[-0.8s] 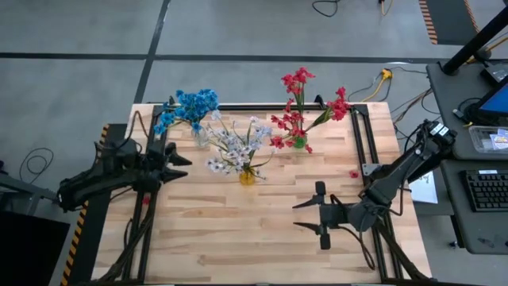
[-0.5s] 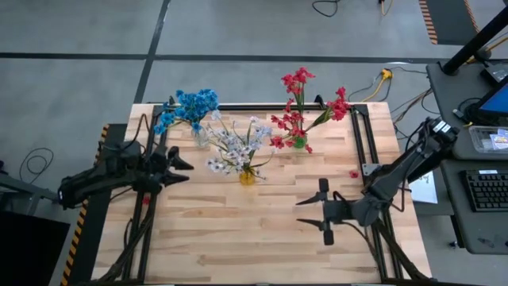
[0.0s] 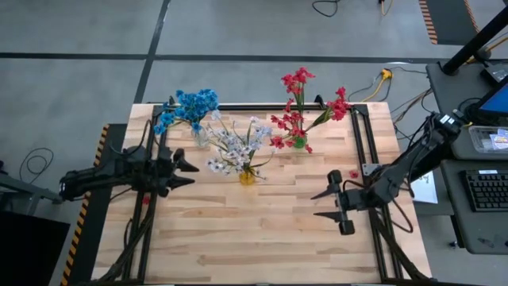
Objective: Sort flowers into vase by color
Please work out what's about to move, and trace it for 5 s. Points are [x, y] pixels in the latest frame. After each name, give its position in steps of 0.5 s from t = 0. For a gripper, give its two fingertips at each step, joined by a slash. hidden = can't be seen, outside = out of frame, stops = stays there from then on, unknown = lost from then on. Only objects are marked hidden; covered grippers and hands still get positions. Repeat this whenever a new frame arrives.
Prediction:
robot's right gripper: [313, 213]/[310, 200] [324, 203]/[321, 190] [332, 195]/[329, 182] [335, 192]/[333, 179] stops

